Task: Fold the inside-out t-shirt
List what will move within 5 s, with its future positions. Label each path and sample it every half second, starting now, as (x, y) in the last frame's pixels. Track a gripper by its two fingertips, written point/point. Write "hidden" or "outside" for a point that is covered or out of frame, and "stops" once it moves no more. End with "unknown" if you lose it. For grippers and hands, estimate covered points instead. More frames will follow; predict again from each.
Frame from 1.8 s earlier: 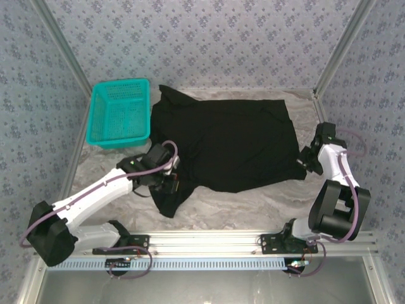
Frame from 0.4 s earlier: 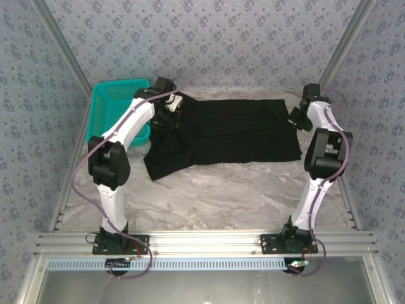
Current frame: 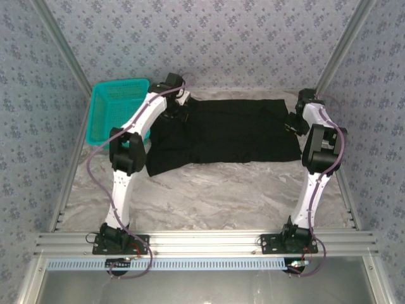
black t-shirt: (219, 132) (219, 132) (219, 132) (219, 132) (219, 132) (219, 132) (219, 132) (226, 141) (229, 158) stops
robot's left gripper: (181, 118)/(183, 119) (176, 126)/(185, 128) (183, 144)/(192, 146) (183, 143)/(187, 144) (169, 118)/(171, 119) (162, 120)/(172, 121) (166, 157)/(175, 156) (164, 171)/(173, 171) (164, 175)/(175, 175) (168, 154)/(178, 154) (169, 152)/(169, 152)
robot's right gripper: (289, 129)/(295, 132) (272, 121)/(281, 124) (269, 131)/(278, 134) (269, 131)/(278, 134) (269, 131)/(277, 134) (277, 137)/(286, 140) (280, 146)/(290, 149) (293, 159)/(303, 161) (297, 165)/(308, 166) (276, 147)/(287, 148) (275, 147)/(286, 148)

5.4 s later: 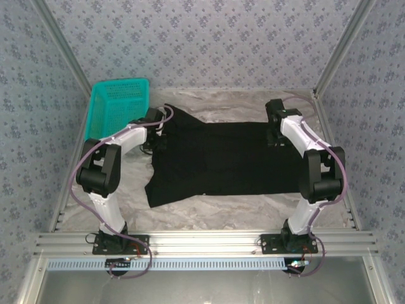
robot's left gripper: (160, 148)/(161, 148) (166, 126)/(174, 125) (176, 124)/(185, 123) (182, 125)/(184, 125) (178, 127)/(186, 128) (182, 126)/(184, 127) (184, 119)/(184, 119) (183, 116)/(183, 116) stops
robot's right gripper: (276, 145)/(287, 145) (273, 141)/(284, 141) (272, 141)/(283, 141) (272, 142)/(282, 142) (271, 142)/(282, 141) (271, 142)/(281, 141) (280, 139)/(291, 140) (294, 126)/(305, 129) (291, 122)/(301, 126) (290, 125)/(294, 127) (288, 124)/(288, 124)

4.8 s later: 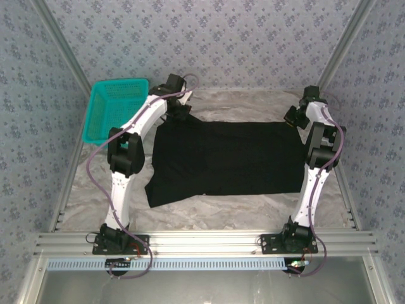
robot's left gripper: (183, 116)/(183, 116) (183, 116)/(183, 116) (183, 116)/(183, 116) (183, 116)/(183, 116) (184, 110)/(184, 110) (182, 107)/(182, 107) (183, 110)/(183, 110) (184, 112)/(184, 112) (185, 110)/(185, 110) (186, 107)/(186, 107) (187, 131)/(187, 131)
robot's right gripper: (289, 123)/(289, 123) (292, 126)/(298, 129) (291, 129)/(296, 132) (293, 125)/(293, 126) (298, 114)/(299, 114) (300, 112)/(301, 112) (296, 126)/(301, 128) (290, 115)/(298, 118) (290, 115)/(293, 116) (289, 111)/(289, 111) (302, 115)/(303, 115)

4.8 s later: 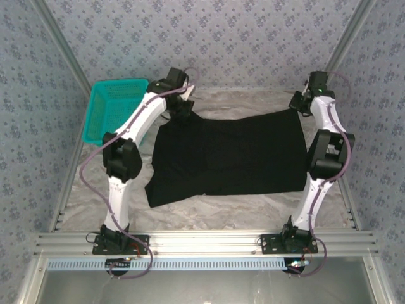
black t-shirt: (230, 155) (230, 167) stops
robot's left gripper: (187, 112)/(187, 112) (184, 161)/(184, 161) (185, 176)/(185, 176) (181, 167)/(191, 169) (175, 138)/(188, 139) (178, 142)/(178, 143) (166, 155)/(166, 155) (163, 160)/(171, 157) (164, 165)/(176, 162) (163, 168)/(172, 166) (173, 168)/(174, 167)
robot's right gripper: (296, 106)/(296, 106) (307, 141)/(307, 141) (305, 156)/(307, 157) (278, 132)/(288, 135) (248, 141)/(258, 142) (242, 143)/(252, 143) (214, 155)/(223, 152) (196, 169)/(204, 166) (197, 170)/(205, 167) (197, 171)/(205, 168) (201, 170)/(209, 167)

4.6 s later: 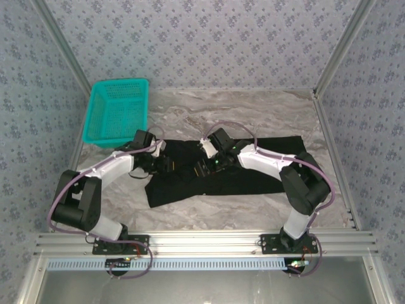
robot's left gripper: (166, 169)/(172, 168) (175, 167)/(175, 167) (171, 168)/(171, 168) (169, 168)/(169, 168) (164, 169)/(164, 169) (161, 173)/(163, 172) (161, 182)/(171, 176) (169, 181)/(177, 177) (168, 184)/(169, 184) (154, 185)/(165, 180) (146, 178)/(161, 172)
robot's right gripper: (198, 171)/(206, 168) (200, 171)/(208, 168) (188, 182)/(197, 181) (185, 180)/(190, 179) (189, 182)/(190, 182) (196, 183)/(197, 183) (198, 179)/(200, 179) (199, 179)/(200, 180) (199, 177)/(201, 178) (207, 177)/(214, 179) (183, 174)/(190, 174)

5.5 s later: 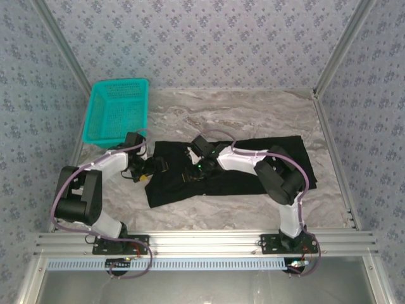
black t-shirt: (231, 167) (231, 167) (231, 167) (231, 167) (231, 167) (215, 168) (220, 166) (238, 164) (254, 163) (253, 163) (235, 162)
robot's left gripper: (148, 177)/(165, 170) (152, 173)/(167, 166) (155, 167)/(171, 161) (163, 172)/(175, 167) (174, 165)/(174, 165) (151, 165)/(152, 165) (181, 147)/(181, 146) (246, 146)/(246, 145) (260, 137)/(261, 137) (252, 142)/(253, 142) (229, 142)/(230, 142)
robot's right gripper: (186, 179)/(191, 179) (186, 181)/(191, 180) (186, 181)/(191, 180) (186, 181)/(191, 180) (187, 179)/(192, 179) (213, 148)/(219, 147) (253, 145)/(259, 146) (277, 163)/(284, 166) (280, 164)/(287, 167) (268, 170)/(273, 172) (245, 166)/(250, 168)

